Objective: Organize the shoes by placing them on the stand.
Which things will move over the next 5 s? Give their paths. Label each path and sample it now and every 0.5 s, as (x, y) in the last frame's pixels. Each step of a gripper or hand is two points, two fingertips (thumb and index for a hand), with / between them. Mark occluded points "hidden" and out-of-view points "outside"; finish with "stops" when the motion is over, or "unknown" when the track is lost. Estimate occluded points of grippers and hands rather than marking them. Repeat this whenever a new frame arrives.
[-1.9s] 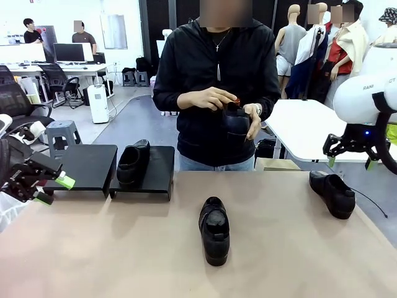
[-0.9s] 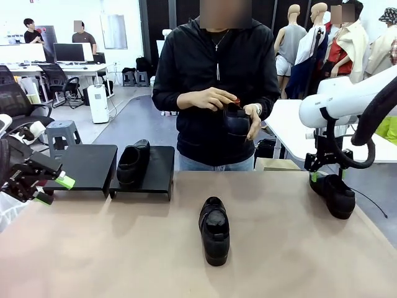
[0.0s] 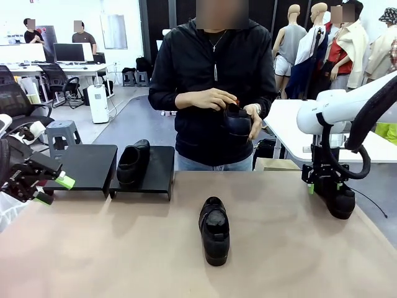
black leather shoe: (332, 194) (331, 194) (331, 192) (338, 182) (355, 179) (372, 178) (366, 174) hidden hidden (332, 196) (263, 227)
black leather shoe: (238, 124) (235, 123) (231, 123) (230, 123) (234, 126) (242, 145) (253, 208) (256, 230) stops
red-brown shoe brush: (230, 102) (224, 99) (211, 95) (201, 100) (199, 104) (200, 108) (199, 112) (197, 114) (197, 109) (198, 106) (199, 106)
hand on the left: (228, 99)/(237, 99) (221, 96)/(229, 97) (207, 92)/(215, 95) (197, 100)/(209, 105) (194, 106)/(209, 110) (195, 110)/(211, 113) (192, 114)/(210, 118) (189, 116)/(207, 119) (191, 110)/(207, 113) (193, 108)/(208, 110) (195, 108)/(210, 109)
hand on the right: (244, 110)/(249, 140) (242, 110)/(247, 139) (239, 111)/(243, 138) (238, 111)/(242, 138) (243, 117)/(247, 143) (254, 140)/(258, 163) (265, 204)/(274, 225) (268, 233)/(274, 251) (257, 182)/(262, 192) (238, 165)/(244, 167) outside
robot's right gripper: (336, 193)/(312, 193) (328, 195)/(317, 195) (324, 195)/(323, 195) (330, 188)/(329, 188) (364, 170)/(362, 170) (366, 175)/(365, 174) (356, 168)/(355, 167) outside outside (310, 200)/(309, 200) (204, 259)/(203, 259)

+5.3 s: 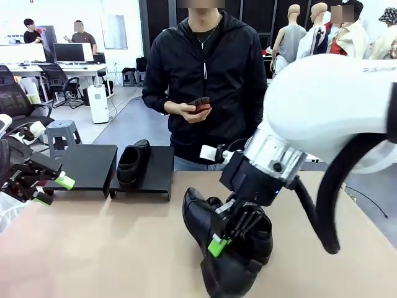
black leather shoe: (222, 245) (191, 255) (159, 264) (154, 261) (150, 264) stops
red-brown shoe brush: (199, 106) (212, 107) (225, 109) (226, 110) (219, 114) hidden hidden hidden hidden hidden hidden
hand on the left: (195, 108)/(211, 109) (205, 109)/(220, 112) (215, 110)/(230, 115) (220, 112)/(234, 117) (215, 115)/(226, 121) (195, 131)/(200, 140) (177, 157)/(175, 166) (170, 168)/(166, 177) stops
robot's left gripper: (72, 186)/(53, 201) (72, 186)/(53, 201) (72, 186)/(53, 201) (72, 186)/(53, 201) (72, 186)/(53, 201) (72, 186)/(53, 201) (71, 186)/(53, 201) (71, 186)/(53, 201) (71, 186)/(53, 201) (71, 186)/(53, 201) (82, 190)/(60, 204)
robot's right gripper: (217, 251)/(216, 252) (181, 268)/(180, 268) (144, 268)/(143, 268) (139, 260)/(137, 260) (148, 249)/(132, 249) (154, 241)/(118, 238) (254, 207)/(226, 197) (345, 167)/(333, 147) stops

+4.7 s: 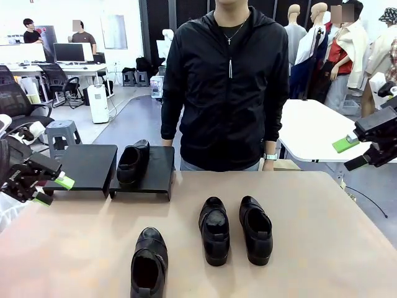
black leather shoe: (150, 267) (150, 267) (150, 267) (150, 267) (150, 267) (150, 267) (150, 264) (150, 256) (142, 196) (140, 189) (147, 175)
hand on the left: (172, 169)/(167, 178) (172, 169)/(167, 179) (173, 170)/(168, 179) (177, 171)/(172, 181) (182, 172)/(178, 183) (184, 173)/(179, 183) (181, 172)/(176, 182) (174, 169)/(169, 179) (172, 168)/(167, 178) (176, 169)/(169, 178) (176, 169)/(170, 178)
robot's left gripper: (71, 186)/(53, 201) (110, 211)/(79, 220) (138, 254)/(99, 257) (139, 247)/(101, 253) (145, 275)/(108, 280) (144, 279)/(114, 284) (136, 281)/(125, 283) (135, 269)/(134, 269) (127, 203)/(125, 203) (124, 199)/(123, 199) (146, 169)/(144, 169)

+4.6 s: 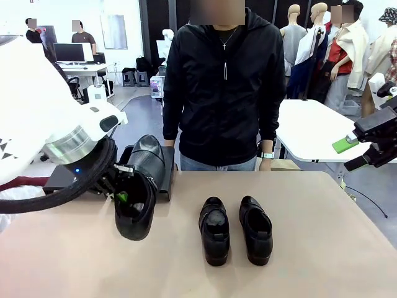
black leather shoe: (140, 188) (149, 172) (159, 156) (160, 155) (159, 157) (158, 165) stops
robot's left gripper: (125, 197)/(123, 197) (154, 166)/(153, 167) (156, 161)/(154, 161) (151, 160)/(150, 161) (151, 159)/(149, 159) (156, 157)/(142, 158) (162, 148)/(137, 151) (151, 159)/(124, 161) (68, 168)/(53, 184) (60, 172)/(45, 190) (62, 171)/(46, 188)

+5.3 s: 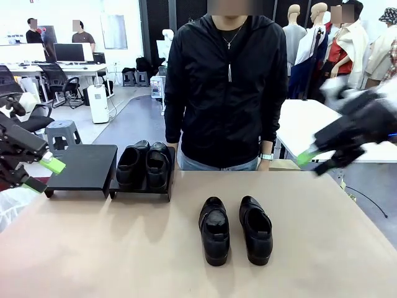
black leather shoe: (215, 231) (215, 231) (215, 231) (215, 231) (215, 231) (215, 231) (213, 231) (212, 231) (218, 215) (227, 202) (223, 211)
hand on the left: (179, 170)/(173, 179) (179, 170)/(173, 179) (177, 171)/(171, 180) (176, 171)/(170, 180) (175, 170)/(168, 179) (173, 169)/(167, 178) (170, 168)/(164, 177) (167, 167)/(162, 176) (165, 166)/(159, 176) (166, 167)/(161, 176) (172, 168)/(166, 178)
robot's right gripper: (308, 177)/(290, 166) (232, 203)/(202, 202) (240, 204)/(208, 201) (244, 222)/(214, 216) (238, 227)/(210, 221) (235, 230)/(212, 226) (228, 231)/(219, 229) (225, 231)/(224, 231) (223, 218)/(222, 218) (247, 201)/(245, 201) (240, 212)/(239, 212)

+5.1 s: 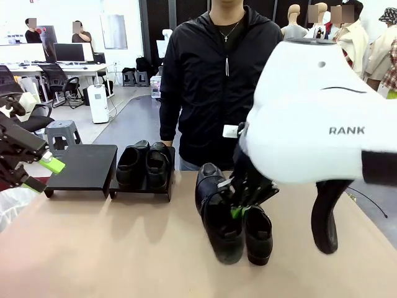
black leather shoe: (220, 214) (150, 264) (136, 251) (144, 256) (147, 257) stops
hand on the left: (172, 168)/(166, 178) (173, 169)/(167, 178) (174, 169)/(168, 178) (174, 169)/(169, 178) (175, 169)/(169, 178) (175, 169)/(169, 178) (176, 169)/(170, 178) (177, 169)/(171, 179) (180, 170)/(174, 180) (183, 171)/(179, 181) (185, 171)/(181, 181)
hand on the right: outside outside outside outside outside outside (258, 173)/(262, 184) (259, 173)/(263, 184) (261, 174)/(266, 185) (265, 176)/(270, 186) (268, 176)/(272, 186)
robot's left gripper: (61, 171)/(46, 188) (61, 171)/(46, 188) (61, 171)/(46, 188) (61, 171)/(46, 188) (61, 171)/(46, 188) (61, 171)/(46, 188) (61, 171)/(45, 188) (61, 171)/(45, 188) (61, 171)/(45, 188) (61, 171)/(45, 188) (88, 187)/(65, 198)
robot's right gripper: (233, 219)/(232, 219) (164, 273)/(162, 273) (148, 252)/(147, 252) (155, 259)/(153, 258) (163, 253)/(149, 250) (185, 239)/(152, 235) (298, 197)/(270, 178) (339, 197)/(310, 174) stops

